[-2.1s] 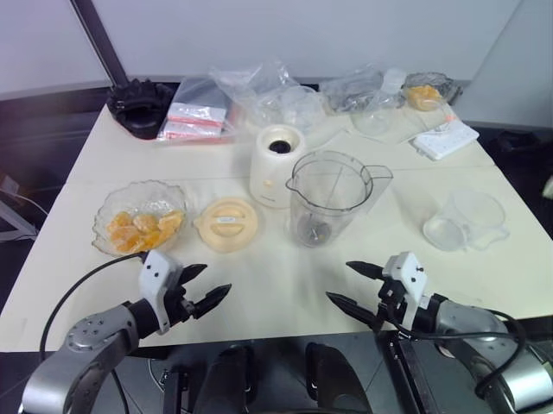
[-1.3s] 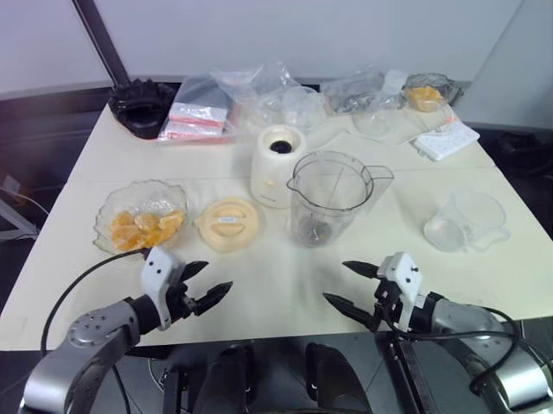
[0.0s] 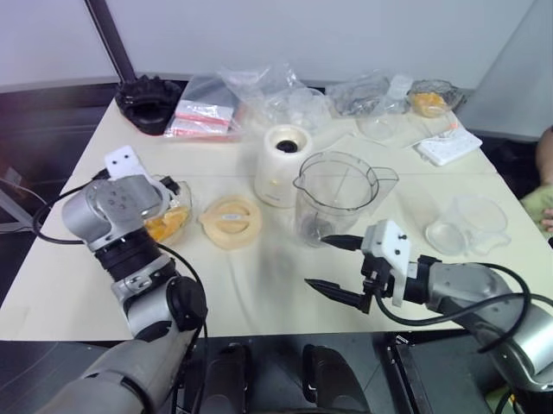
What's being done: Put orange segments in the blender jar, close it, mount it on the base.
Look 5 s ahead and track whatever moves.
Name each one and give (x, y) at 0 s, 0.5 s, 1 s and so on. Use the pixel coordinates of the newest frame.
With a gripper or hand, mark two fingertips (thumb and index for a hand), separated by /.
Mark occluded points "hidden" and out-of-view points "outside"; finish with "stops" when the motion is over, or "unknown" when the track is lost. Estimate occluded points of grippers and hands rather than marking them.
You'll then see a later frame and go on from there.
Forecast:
orange segment: hidden hidden hidden hidden hidden hidden hidden (182, 157) (264, 190) (329, 216) (328, 215)
translucent measuring cup: (467, 225) (467, 225) (467, 225) (467, 225) (467, 225) (467, 225) (469, 226) (473, 227) stops
left gripper: (149, 183)/(179, 189) (137, 199)/(167, 199) (136, 210)/(166, 208) (140, 219)/(172, 216) (144, 221)/(165, 221) (142, 221)/(154, 223) (147, 188)/(156, 192) (194, 145)/(199, 154) (287, 150)/(294, 172) (356, 140)/(366, 173) (325, 105)/(339, 145)
right gripper: (321, 239)/(304, 279) (319, 240)/(302, 280) (319, 239)/(302, 279) (319, 237)/(301, 277) (317, 238)/(299, 277) (317, 238)/(300, 277) (328, 234)/(309, 270) (351, 229)/(329, 259) (372, 236)/(346, 261) (394, 241)/(364, 261) (433, 245)/(396, 254)
human hand: (544, 212)/(543, 223) (539, 209)/(540, 221) (529, 205)/(534, 217) (535, 212)/(539, 221) (535, 212)/(535, 223) (533, 212)/(537, 222) (541, 217)/(545, 227) (531, 206)/(537, 217) (534, 208)/(541, 219) (537, 210)/(543, 221) outside

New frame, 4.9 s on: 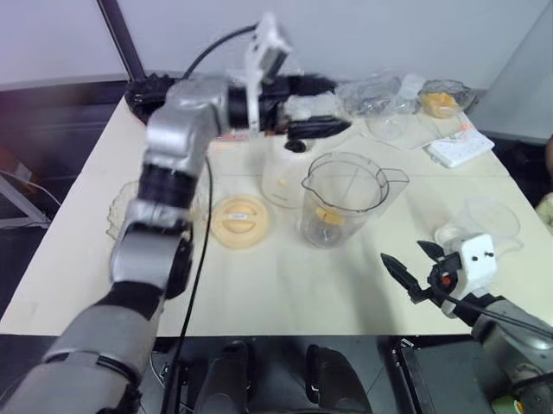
translucent measuring cup: (477, 228) (468, 223) (464, 220) (465, 220) (465, 215) (458, 189) (431, 118) (394, 110) (372, 129) (368, 135) (364, 137)
peach blender lid: (240, 221) (235, 223) (231, 225) stops
clear blender jar: (340, 200) (334, 198) (328, 198) stops
left gripper: (338, 85)/(353, 123) (273, 189)/(287, 229) (277, 194)/(293, 235) (276, 194)/(293, 233) (270, 193)/(288, 230) (259, 186)/(276, 221) (240, 174)/(256, 209) (240, 176)/(255, 213) (242, 179)/(257, 216) stops
right gripper: (416, 241)/(380, 254) (501, 258)/(461, 257) (518, 235)/(485, 238) (512, 229)/(484, 236) (503, 220)/(488, 228) (494, 193)/(486, 198) (469, 113)/(462, 118) (425, 81)/(419, 88) (394, 79)/(389, 85) (388, 81)/(385, 88) (383, 80)/(379, 87)
human hand: outside (520, 193)/(540, 221) (520, 198)/(532, 213) (529, 196)/(538, 209) (531, 185)/(536, 198) (499, 161)/(512, 183) outside outside outside outside outside

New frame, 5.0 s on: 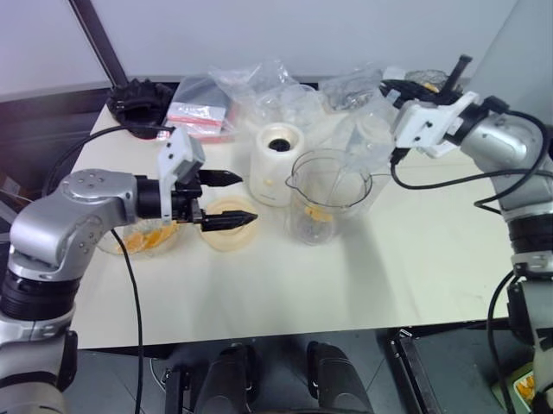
translucent measuring cup: (364, 137) (381, 128) (478, 109) (469, 189) (446, 204) (439, 212) (435, 214) stops
left gripper: (244, 179)/(258, 216) (246, 182)/(260, 219) (256, 189)/(269, 227) (261, 190)/(275, 227) (261, 195)/(276, 233) (263, 198)/(276, 235) (263, 200)/(276, 238) (251, 199)/(263, 233) (239, 197)/(250, 228) (234, 200)/(242, 225) (235, 210)/(240, 225)
right gripper: (383, 80)/(379, 87) (404, 86)/(399, 92) (507, 135)/(499, 140) (494, 204)/(486, 210) (474, 215)/(467, 220) (465, 221)/(457, 226) (468, 223)/(449, 230) (465, 238)/(437, 246) (461, 254)/(425, 261) (444, 257)/(406, 266) (421, 244)/(386, 256)

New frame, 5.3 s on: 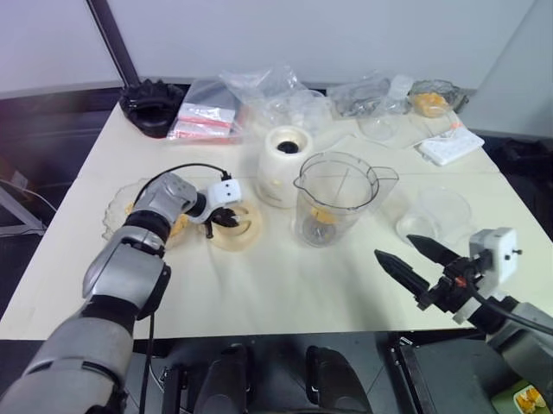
peach blender lid: (233, 224) (250, 137) (313, 113) (349, 148) (344, 171) (338, 182) (336, 183) (334, 184) (334, 185) (340, 183) (341, 185)
left gripper: (236, 216)/(239, 224) (254, 126)/(258, 141) (316, 98)/(319, 118) (352, 133)/(352, 152) (349, 159)/(347, 176) (343, 170)/(341, 186) (341, 171)/(338, 187) (339, 173)/(336, 188) (339, 174)/(336, 190) (344, 173)/(346, 184) (346, 176)/(347, 186)
right gripper: (407, 235)/(374, 250) (401, 237)/(370, 251) (405, 229)/(371, 239) (411, 223)/(372, 234) (416, 224)/(374, 235) (414, 223)/(373, 231) (405, 206)/(365, 212) (394, 193)/(361, 197) (376, 191)/(366, 195) stops

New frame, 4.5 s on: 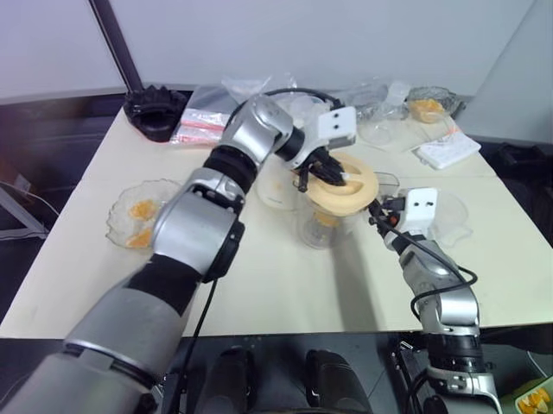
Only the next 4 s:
orange segment: (326, 218) (328, 221) (327, 221) (321, 218) (326, 198) (342, 151) (316, 105) (283, 95) (270, 107)
translucent measuring cup: (434, 220) (433, 222) (432, 222) (430, 219) (428, 216) (427, 211) (422, 211) stops
peach blender lid: (340, 183) (341, 185) (337, 185) (330, 182) (336, 156) (357, 96) (327, 34) (289, 18) (272, 31)
clear blender jar: (334, 204) (335, 206) (333, 206) (326, 204) (332, 180) (350, 128) (322, 77) (286, 69) (271, 84)
left gripper: (344, 173)/(346, 184) (346, 176)/(347, 186) (343, 172)/(345, 186) (335, 158)/(338, 182) (307, 141)/(315, 170) (254, 170)/(270, 197) (214, 176)/(238, 197) (200, 174)/(227, 191) (202, 176)/(229, 193)
right gripper: (378, 191)/(368, 196) (379, 193)/(369, 197) (376, 191)/(367, 196) (371, 187)/(362, 191) (382, 161)/(372, 166) (407, 105)/(396, 111) (378, 58)/(368, 63) (339, 49)/(330, 54) (323, 57)/(314, 62)

